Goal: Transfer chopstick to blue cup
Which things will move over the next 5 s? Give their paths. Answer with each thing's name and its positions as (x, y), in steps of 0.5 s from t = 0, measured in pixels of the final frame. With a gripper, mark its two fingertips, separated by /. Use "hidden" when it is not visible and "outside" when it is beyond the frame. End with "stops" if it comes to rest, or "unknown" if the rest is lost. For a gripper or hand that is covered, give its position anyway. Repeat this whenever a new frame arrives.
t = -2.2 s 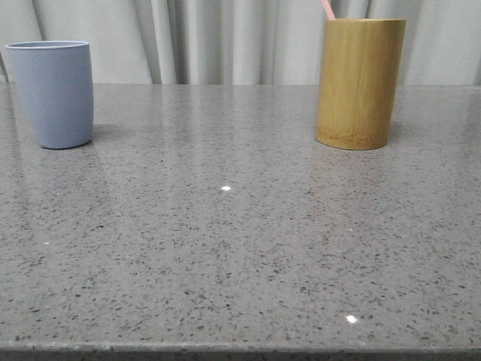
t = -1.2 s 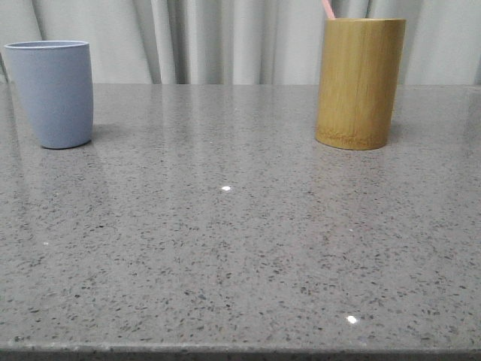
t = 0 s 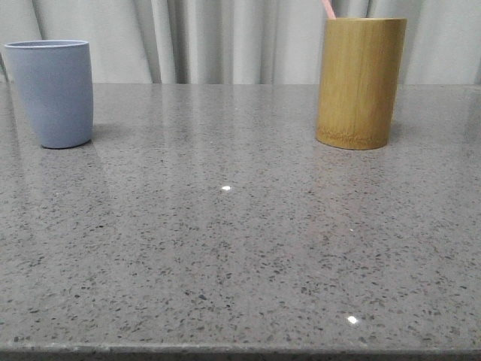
blue cup: (54, 94) (54, 94) (54, 94) (54, 94) (53, 94) (61, 92) (119, 90) (177, 87) (213, 86) (217, 88) (220, 89)
left gripper: outside outside outside outside (2, 67)/(40, 62) (21, 84)/(32, 80) (81, 84)/(92, 80) (142, 84)/(152, 80) (178, 84)/(188, 80) outside outside

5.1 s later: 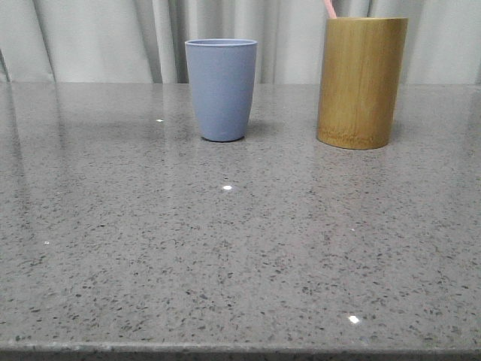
pink chopstick: (340, 41) (340, 41) (340, 41) (340, 41) (340, 41) (340, 41) (340, 41) (334, 30) (366, 5) hidden (229, 2)

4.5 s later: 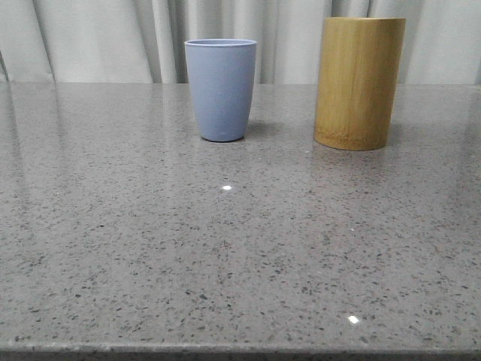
pink chopstick: hidden (229, 2) (215, 17) (214, 31) (211, 39) stops

